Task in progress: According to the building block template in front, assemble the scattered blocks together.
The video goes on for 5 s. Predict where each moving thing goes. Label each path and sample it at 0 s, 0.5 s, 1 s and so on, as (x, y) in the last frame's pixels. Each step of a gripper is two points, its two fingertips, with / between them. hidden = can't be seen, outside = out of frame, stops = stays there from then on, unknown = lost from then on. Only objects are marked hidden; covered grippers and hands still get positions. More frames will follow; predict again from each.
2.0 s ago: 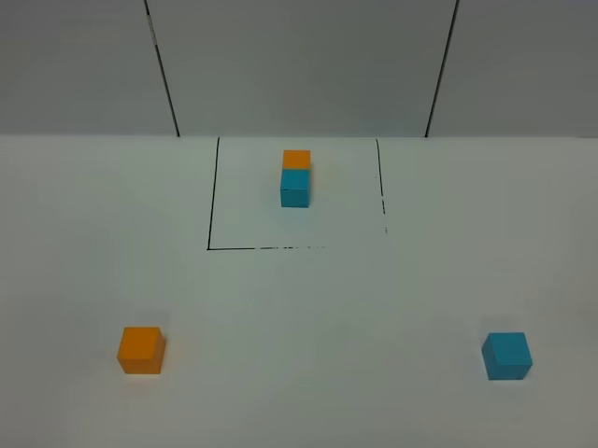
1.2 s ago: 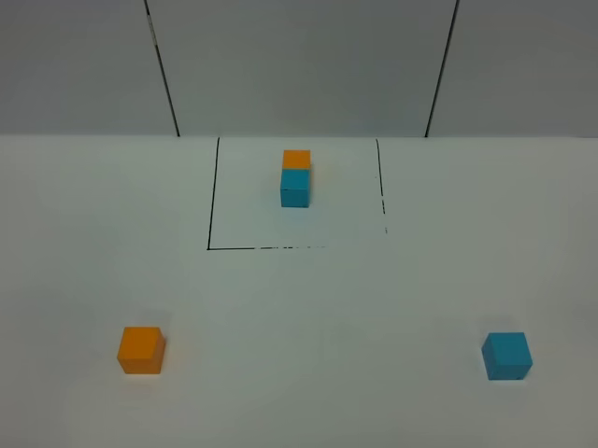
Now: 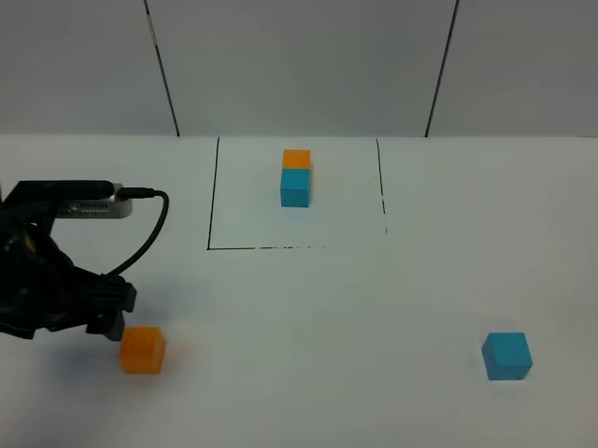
orange cube: (141, 350) (141, 350) (141, 350) (141, 350) (141, 350) (139, 348) (131, 332) (184, 311) (256, 288) (296, 300) (306, 300)
left gripper: (26, 337)/(115, 340) (68, 357)/(153, 356) (89, 360)/(168, 358) (102, 371)/(178, 369) (108, 375)/(179, 373) (110, 371)/(166, 371) (108, 347)/(151, 355) (166, 334)/(195, 325) (243, 324)/(256, 291) (284, 336)/(293, 297) (294, 338)/(303, 298)

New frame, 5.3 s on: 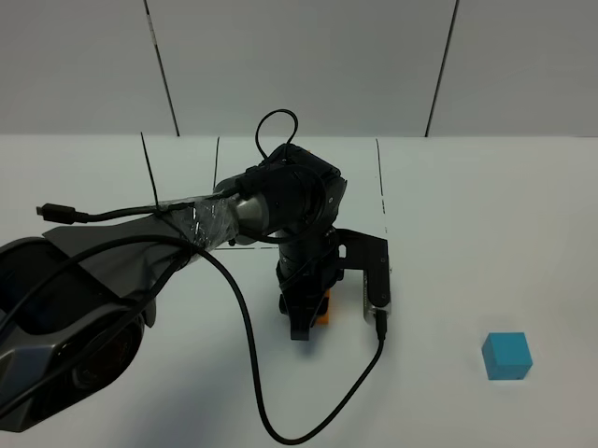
left gripper: (300, 339)/(309, 299) (302, 336)/(311, 285) (293, 311)/(302, 260) (234, 233)/(252, 200) outside outside outside outside outside outside outside

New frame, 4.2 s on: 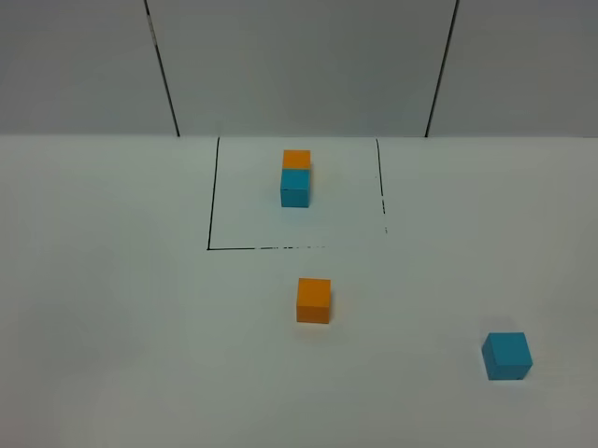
right gripper: outside outside outside outside (549, 355)/(596, 357) (532, 341)/(596, 341) (457, 333)/(542, 316) (465, 358)/(551, 347) (466, 365)/(549, 358) (466, 371)/(548, 364) (467, 376)/(548, 370)

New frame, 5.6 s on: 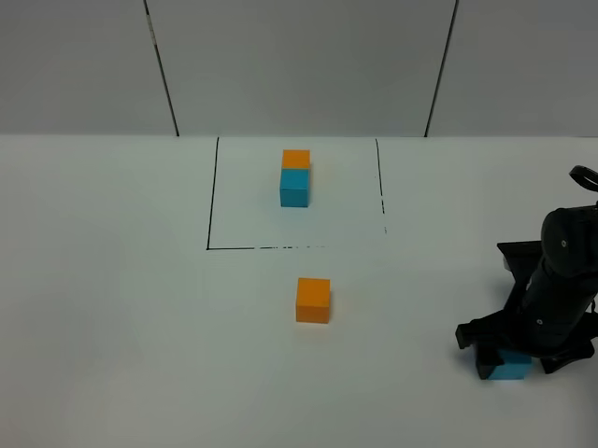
blue cube: (506, 356) (491, 340) (414, 279) (379, 295) (371, 310) (362, 308) (353, 306) (348, 305) stops
right gripper: (483, 378)/(546, 372) (476, 366)/(512, 351) (414, 307)/(424, 274) (379, 323)/(383, 287) (369, 337)/(373, 300) (359, 338)/(363, 301) (350, 339)/(355, 301) (347, 340)/(352, 301) (345, 341)/(349, 301) (349, 341)/(350, 301) (341, 348)/(344, 288)

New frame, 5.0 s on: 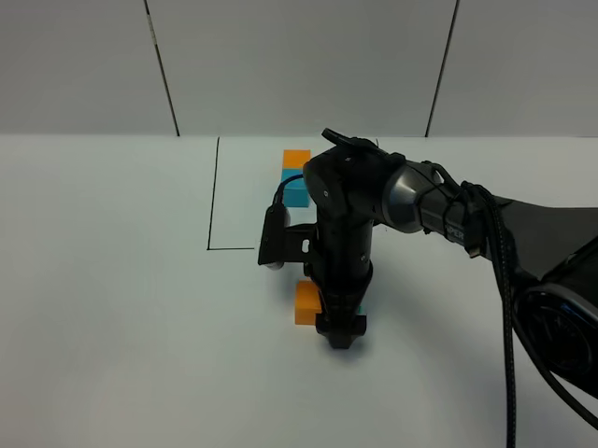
right gripper: (340, 348)/(344, 287) (336, 272)/(355, 231) (387, 183)/(400, 151) outside outside outside outside outside outside outside outside

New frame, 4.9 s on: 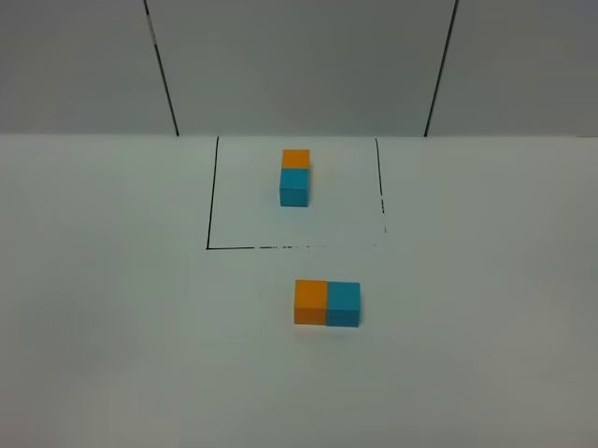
blue cube: (344, 304) (344, 304) (344, 304) (344, 304) hidden (344, 305) (344, 306) (341, 308) (336, 301) (330, 286) (317, 303)
right gripper: outside outside (381, 314)/(389, 261) (367, 333)/(371, 277) (336, 344)/(341, 285) (329, 356)/(333, 295) (326, 357)/(329, 301) (310, 347)/(324, 301) (299, 317)/(330, 289) (307, 278)/(350, 274) (295, 294)/(337, 293)

